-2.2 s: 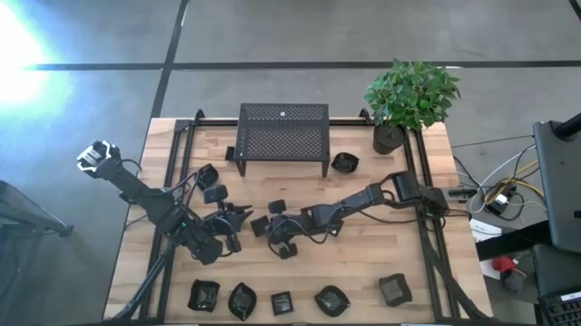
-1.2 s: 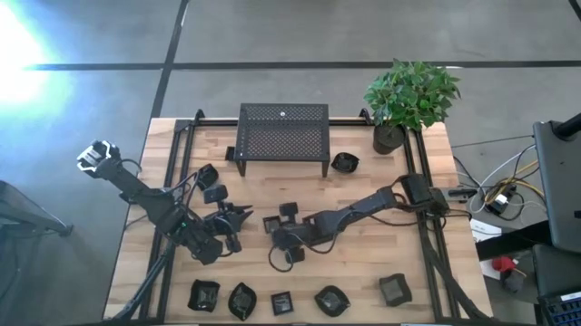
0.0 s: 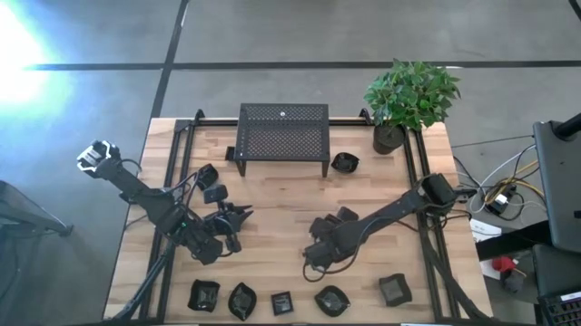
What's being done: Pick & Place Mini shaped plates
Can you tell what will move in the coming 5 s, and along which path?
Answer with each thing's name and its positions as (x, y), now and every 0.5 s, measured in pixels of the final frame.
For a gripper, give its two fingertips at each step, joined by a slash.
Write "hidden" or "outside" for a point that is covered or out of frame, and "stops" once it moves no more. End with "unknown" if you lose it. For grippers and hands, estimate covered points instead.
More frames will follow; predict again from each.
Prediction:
robot's left gripper: (251, 206)/(253, 210) (252, 206)/(253, 210) (252, 206)/(253, 210) (252, 206)/(253, 210) (252, 206)/(253, 210) (252, 206)/(253, 210) (252, 206)/(253, 210) (250, 233)/(249, 237) (246, 236)/(246, 241) (247, 253)/(246, 257) (243, 271)/(242, 275)
robot's right gripper: (330, 233)/(330, 233) (331, 233)/(331, 233) (332, 232)/(332, 232) (333, 233)/(333, 233) (331, 235)/(334, 230) (329, 228)/(332, 224) (331, 227)/(333, 223) (332, 229)/(333, 225) (334, 233)/(335, 229) (337, 240)/(338, 236) (338, 243)/(339, 239)

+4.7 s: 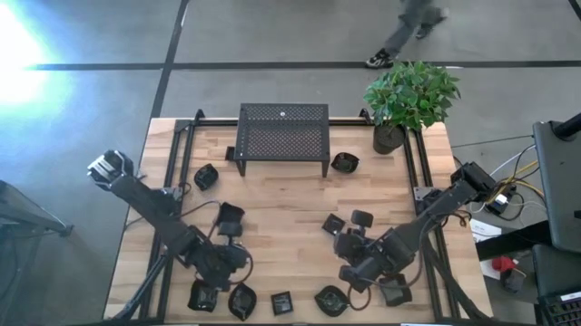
black leaf-shaped plate: (242, 302) (242, 302) (242, 302) (242, 302) (242, 302) (243, 302) (243, 303) (246, 299) (254, 288) (265, 267) (279, 233)
robot's left gripper: (248, 258)/(247, 263) (240, 277)/(239, 281) (245, 285)/(243, 289) (248, 288)/(246, 291) (249, 286)/(247, 290) (249, 287)/(247, 291) (248, 289)/(248, 289) (249, 287)/(249, 287) (255, 275)/(255, 275) (262, 257)/(262, 257) (271, 223)/(271, 223)
robot's right gripper: (338, 242)/(339, 238) (338, 243)/(339, 239) (338, 243)/(339, 239) (338, 243)/(339, 239) (338, 243)/(339, 239) (338, 243)/(339, 239) (338, 243)/(339, 239) (338, 243)/(339, 239) (338, 243)/(339, 239) (338, 243)/(339, 239) (330, 227)/(331, 223)

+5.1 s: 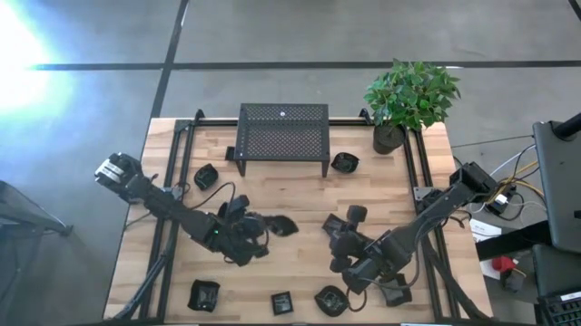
black leaf-shaped plate: (281, 225) (290, 216) (295, 215) (299, 214) (308, 208) (317, 202) (326, 197) (352, 178) (354, 169) (349, 162) (346, 163)
robot's left gripper: (272, 217)/(272, 217) (281, 209)/(281, 209) (285, 208)/(285, 208) (287, 209)/(287, 209) (287, 209)/(287, 209) (286, 207)/(289, 212) stops
robot's right gripper: (326, 228)/(327, 224) (316, 222)/(318, 215) (311, 218)/(314, 210) (310, 214)/(312, 210) (311, 211)/(311, 211) (312, 208)/(312, 208) (338, 190)/(338, 190) (366, 173)/(366, 173) (368, 162)/(368, 162) (361, 156)/(361, 156) (357, 158)/(357, 158)

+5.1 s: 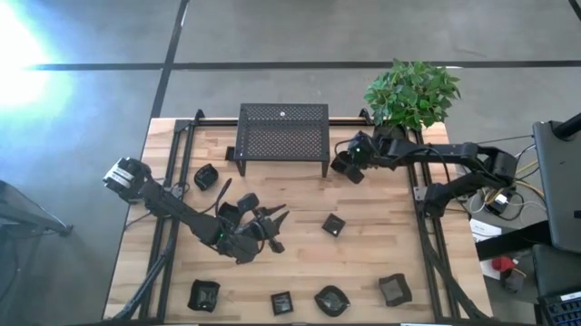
black leaf-shaped plate: (345, 163) (344, 162) (342, 164) (341, 166) (339, 169) (337, 173) (336, 176) stops
black leaf-shaped plate: (344, 164) (343, 164) (342, 166) (340, 169) (339, 172) (337, 175) (336, 178) stops
robot's right gripper: (356, 158)/(356, 158) (353, 158)/(353, 157) (350, 162)/(350, 162) (350, 162)/(351, 162) (347, 168)/(348, 167) (345, 175)/(345, 175) (346, 174)/(347, 173) (347, 174)/(350, 172) (347, 165)/(349, 164) (345, 173)/(347, 172) (347, 173)/(349, 172)

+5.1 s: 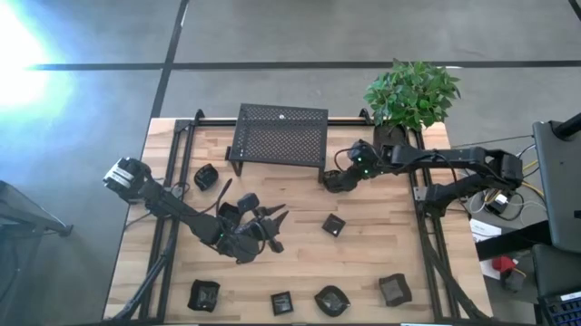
robot's left gripper: (285, 204)/(288, 210) (281, 199)/(285, 204) (278, 195)/(281, 200) (277, 195)/(281, 200) (277, 195)/(281, 200) (275, 193)/(279, 199) (275, 193)/(279, 199) (275, 193)/(279, 199) (270, 190)/(273, 195) (261, 186)/(265, 191) (245, 203)/(248, 207)
robot's right gripper: (346, 174)/(348, 173) (328, 185)/(329, 183) (321, 183)/(322, 180) (324, 168)/(326, 166) (324, 171)/(325, 169) (324, 177)/(325, 175) (325, 179)/(327, 177) (328, 180)/(329, 178) (334, 195)/(335, 192) (340, 185)/(341, 183) (339, 185)/(340, 183)

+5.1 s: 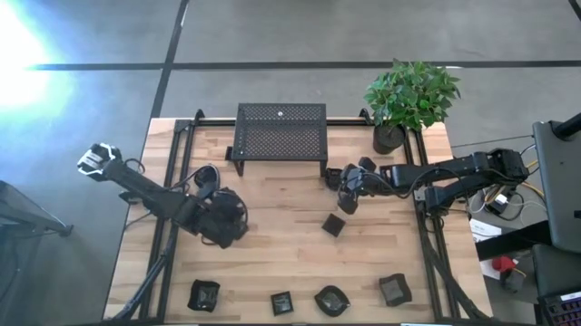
black leaf-shaped plate: (206, 177) (206, 177) hidden hidden hidden hidden hidden hidden (211, 175) (230, 186) (253, 199)
robot's left gripper: (240, 202)/(243, 206) (219, 191)/(224, 194) (203, 179)/(209, 181) (210, 178)/(214, 180) (211, 180)/(215, 182) (214, 178)/(219, 181) (208, 180)/(213, 182) (209, 182)/(209, 182) (214, 180)/(214, 180) (223, 183)/(223, 183) (249, 213)/(249, 213)
robot's right gripper: (339, 185)/(340, 183) (339, 185)/(340, 183) (339, 187)/(340, 185) (339, 187)/(340, 184) (339, 187)/(340, 184) (338, 186)/(339, 184) (337, 186)/(339, 184) (336, 185)/(337, 183) (336, 185)/(337, 183) (333, 186)/(334, 184) (328, 206)/(329, 204)

